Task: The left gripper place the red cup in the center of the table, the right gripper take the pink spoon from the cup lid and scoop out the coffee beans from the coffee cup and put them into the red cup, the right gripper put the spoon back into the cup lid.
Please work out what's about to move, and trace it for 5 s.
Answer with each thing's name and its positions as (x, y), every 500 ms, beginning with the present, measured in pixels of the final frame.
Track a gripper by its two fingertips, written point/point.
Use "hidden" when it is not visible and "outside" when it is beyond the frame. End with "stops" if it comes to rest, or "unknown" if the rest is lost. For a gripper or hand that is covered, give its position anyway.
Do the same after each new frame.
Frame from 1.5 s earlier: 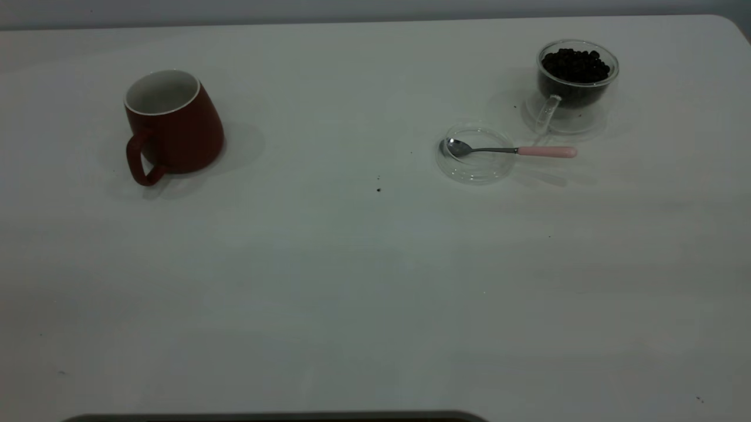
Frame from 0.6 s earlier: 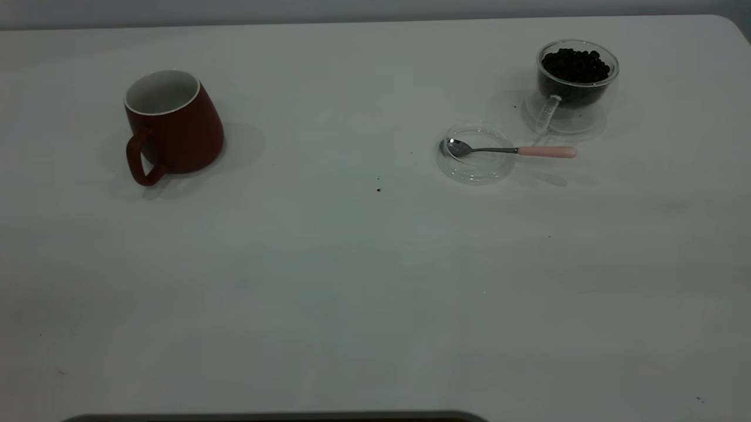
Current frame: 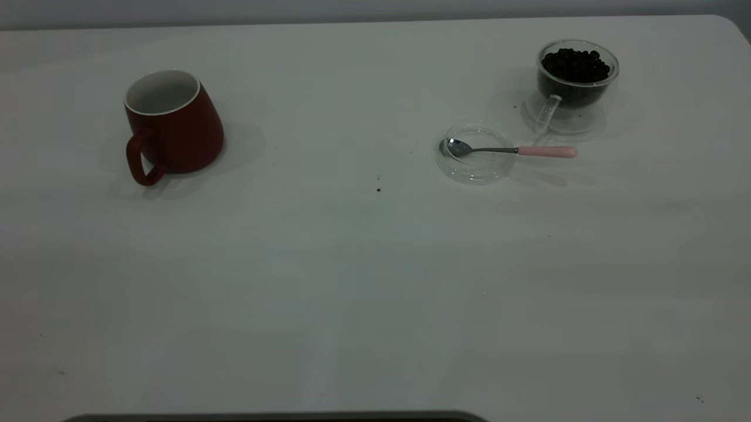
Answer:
red mug: (175, 125) (175, 125) (175, 125) (175, 125) (175, 125) (239, 128) (310, 124) stops
robot's left gripper: outside outside outside (0, 34)/(12, 79) (84, 80)/(83, 124) (184, 87)/(181, 131) (292, 76)/(298, 123) outside outside outside outside

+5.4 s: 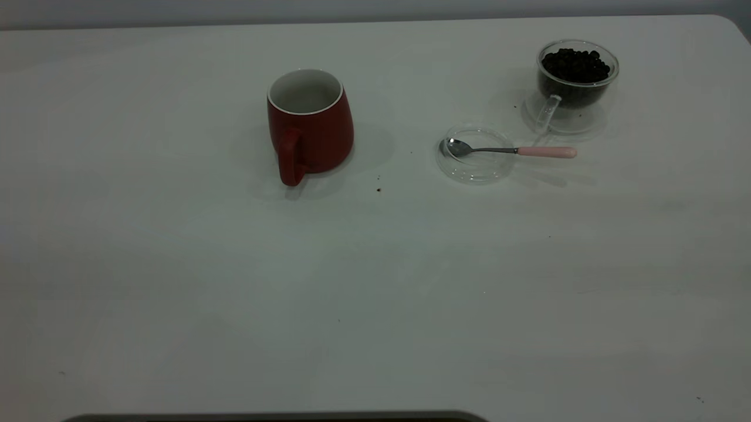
robot's right gripper: outside outside outside outside outside outside outside outside outside outside (632, 43)/(680, 92)

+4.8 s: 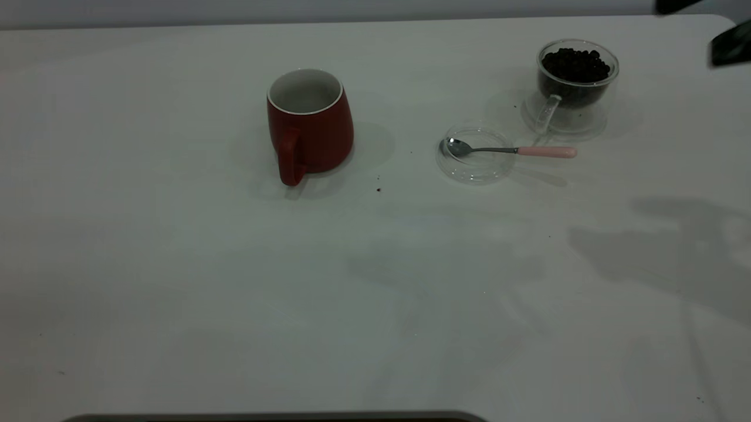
pink-handled spoon: (510, 150) (510, 150) (510, 150) (510, 149) (507, 139) (503, 119) (498, 98) (537, 85) (585, 73) (630, 62) (619, 65)
clear glass lid: (475, 155) (475, 155) (475, 155) (475, 155) (470, 157) (457, 164) (443, 170) stops
robot's right gripper: (663, 3)/(715, 54) (598, 107)/(639, 155) (563, 145)/(595, 188) (539, 131)/(564, 171) (534, 117)/(552, 153) (539, 130)/(543, 138) (552, 108)/(556, 114) outside (678, 17)/(685, 22) (673, 48)/(680, 53) (668, 55)/(673, 62)

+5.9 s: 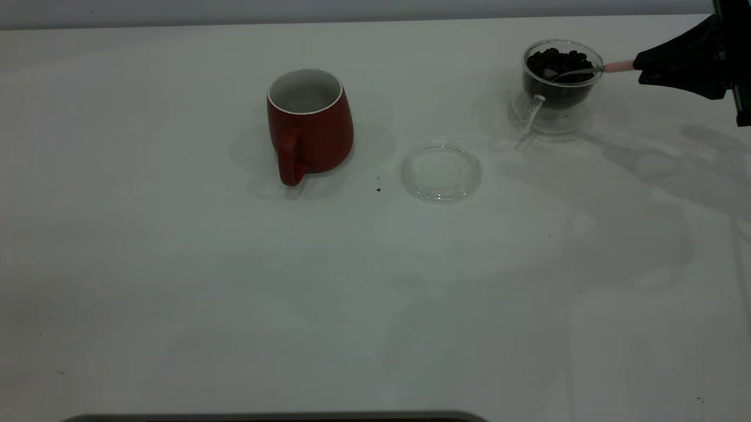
pink-handled spoon: (600, 70) (586, 55) (616, 49) (612, 31) (575, 24) (472, 33) (409, 46) (372, 60) (357, 79) (364, 73) (376, 18)
robot's right gripper: (641, 65)/(644, 73) (637, 51)/(639, 59) (669, 45)/(670, 55) (672, 31)/(673, 40) (652, 22)/(652, 32) (533, 26)/(534, 36) (458, 58)/(461, 68) (423, 44)/(427, 54) (406, 67)/(411, 74) (412, 75)/(417, 76) outside

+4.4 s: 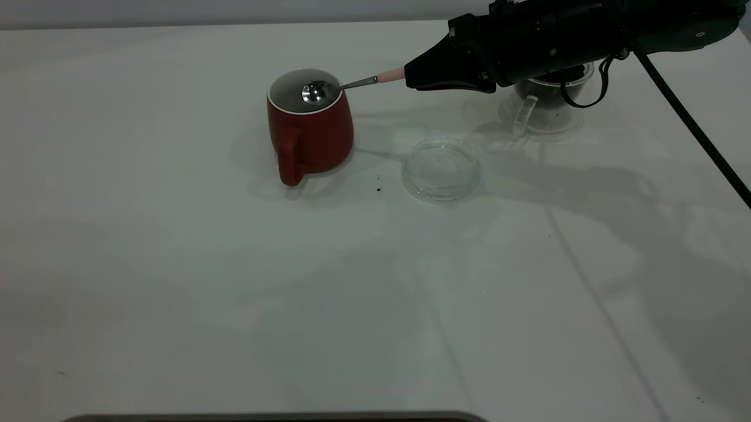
pink-handled spoon: (365, 81) (362, 16) (462, 53) (509, 133) (495, 155) (477, 157) (469, 160) (467, 164) stops
robot's right gripper: (412, 75)/(417, 77) outside/(421, 3) (542, 54)/(546, 62) (565, 134)/(568, 143) (551, 151)/(554, 159) (522, 151)/(525, 159) (521, 153)/(524, 160) (511, 159)/(515, 166) (507, 152)/(521, 175) (513, 168)/(535, 195) (609, 167)/(645, 190)

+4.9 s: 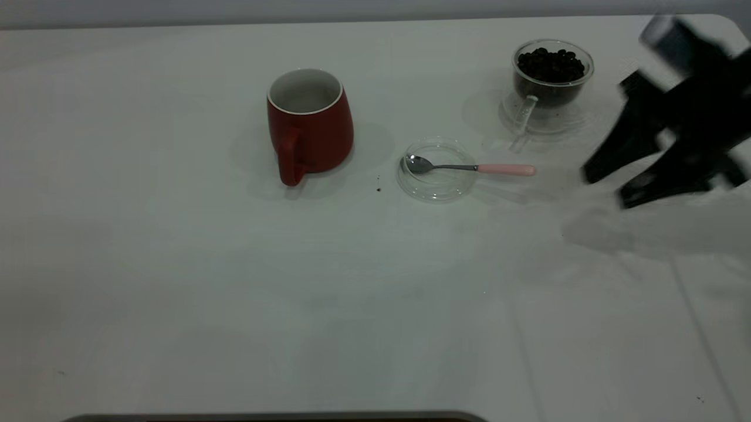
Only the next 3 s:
robot's right gripper: (582, 179)/(614, 203) outside outside outside outside outside outside

